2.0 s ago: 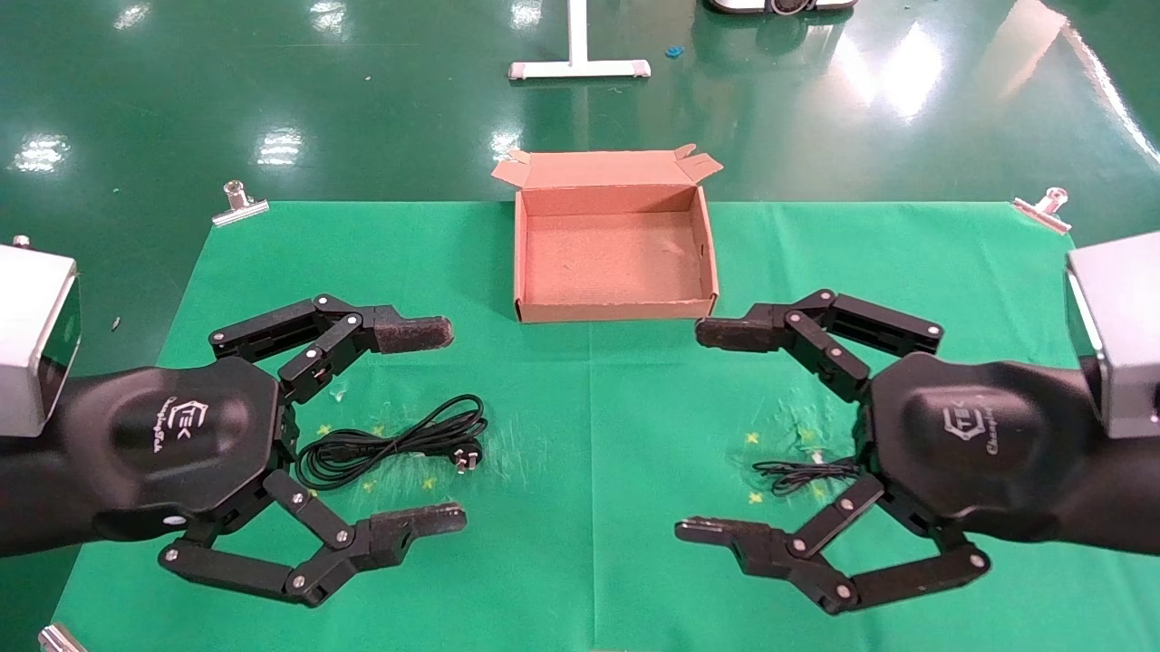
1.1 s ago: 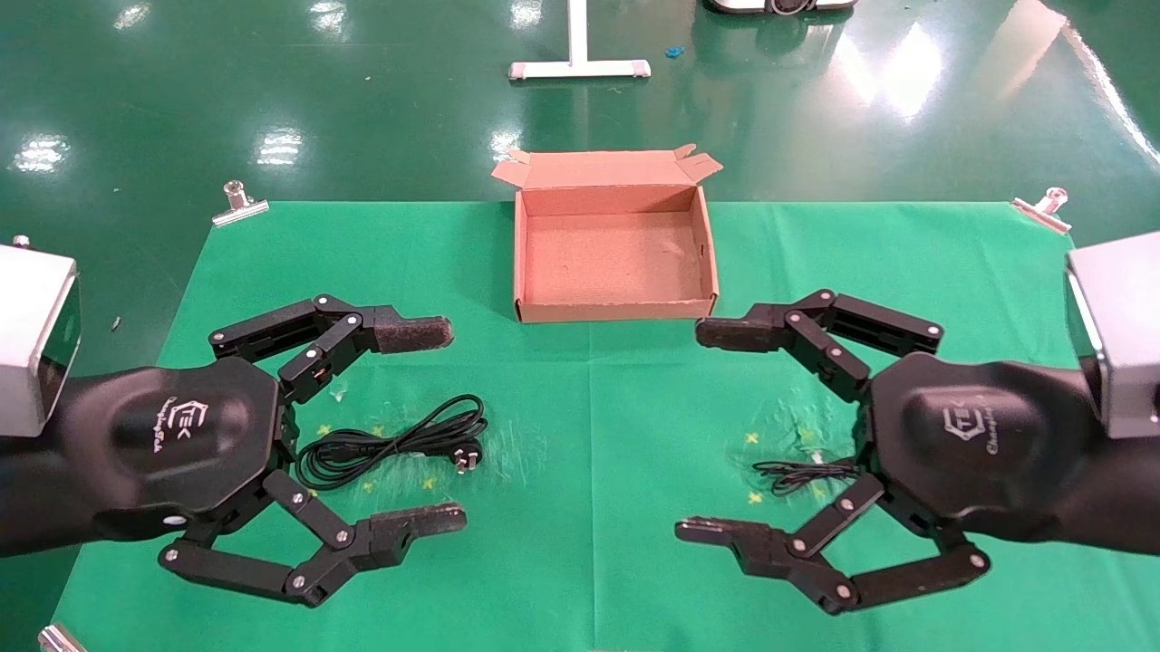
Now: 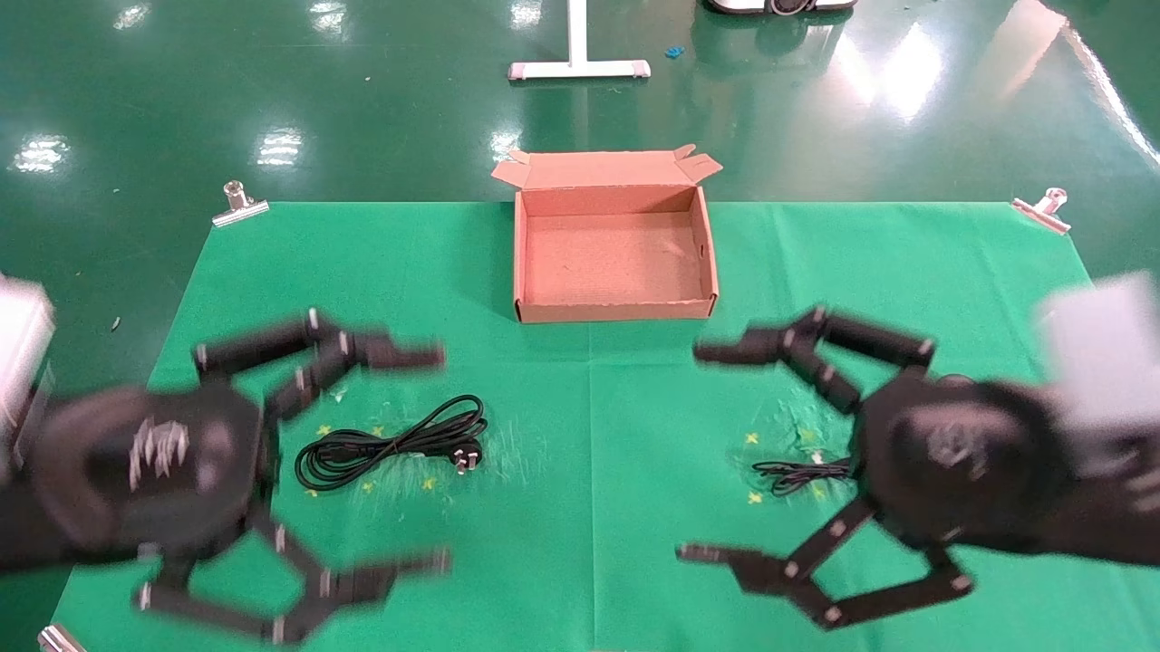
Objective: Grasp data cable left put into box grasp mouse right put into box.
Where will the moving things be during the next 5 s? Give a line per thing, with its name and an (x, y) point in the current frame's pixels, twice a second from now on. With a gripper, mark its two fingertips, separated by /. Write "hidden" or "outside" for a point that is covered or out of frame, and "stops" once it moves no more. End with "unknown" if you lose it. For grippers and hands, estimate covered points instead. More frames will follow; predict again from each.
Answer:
black coiled power cable: (391, 444) (391, 444) (391, 444) (391, 444) (391, 444) (391, 444) (391, 444) (393, 439) (395, 433) (395, 424) (394, 397)
robot's left gripper: (444, 564)/(444, 427) (386, 534)/(390, 444) (389, 467)/(387, 392) (391, 456)/(387, 385) (393, 458)/(388, 388) (393, 458)/(388, 388) (393, 458)/(388, 388) (394, 455)/(390, 391) (397, 444)/(394, 403) (398, 430)/(396, 416) (397, 427)/(397, 418)
robot's right gripper: (707, 542)/(716, 402) (738, 577)/(738, 457) (771, 563)/(773, 445) (789, 557)/(794, 441) (817, 549)/(820, 450) (816, 500)/(822, 422) (814, 482)/(825, 410) (814, 483)/(824, 412) (811, 476)/(819, 421) (809, 462)/(813, 436) (810, 452)/(811, 445)

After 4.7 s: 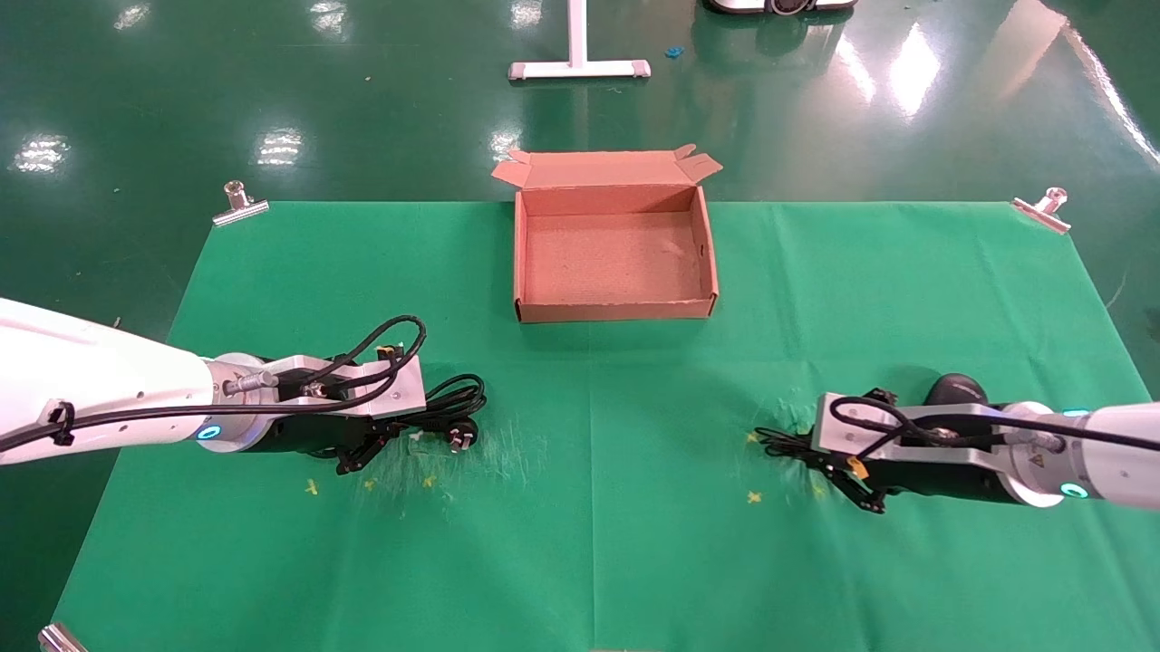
black coiled power cable: (395, 420) (393, 382) (437, 304) (550, 226) (615, 240) (611, 264) (609, 273) stops
black wired mouse: (946, 417) (946, 414) (948, 400) (943, 363) (924, 322) (900, 283) (790, 268) (623, 268) (575, 278) stops
robot's left gripper: (397, 428)/(397, 417) (396, 417)/(396, 408) (436, 310)/(434, 300) (569, 224)/(567, 213) (610, 248)/(610, 238) (546, 185)/(542, 166) (358, 131)/(336, 85) (351, 143)/(317, 75) stops
robot's right gripper: (809, 457)/(811, 441) (813, 444)/(814, 438) (842, 357)/(843, 352) (901, 271)/(903, 265) (958, 200)/(961, 194) (948, 157)/(952, 150) (826, 108)/(829, 101) (600, 133)/(601, 127) (617, 208)/(618, 202) (620, 216)/(623, 204) (620, 271)/(631, 236)

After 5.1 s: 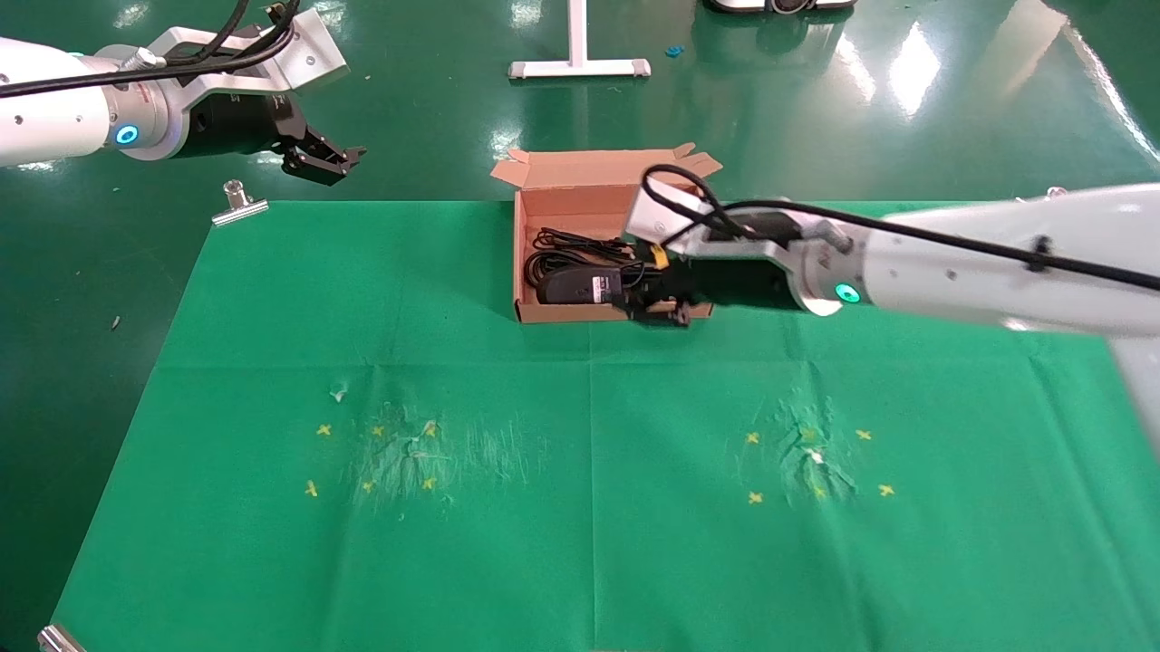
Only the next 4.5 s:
robot's left gripper: (350, 148)/(313, 74) (350, 148)/(313, 74) (350, 148)/(313, 74) (388, 206)/(352, 139) (451, 293)/(416, 229) (487, 354)/(455, 281) (479, 430)/(458, 322) (431, 530)/(427, 368) (437, 517)/(431, 362) (441, 510)/(434, 358)
robot's right gripper: (620, 288)/(633, 247) (620, 356)/(646, 290) (635, 408)/(663, 320) (682, 474)/(701, 348) (710, 506)/(721, 359) stops

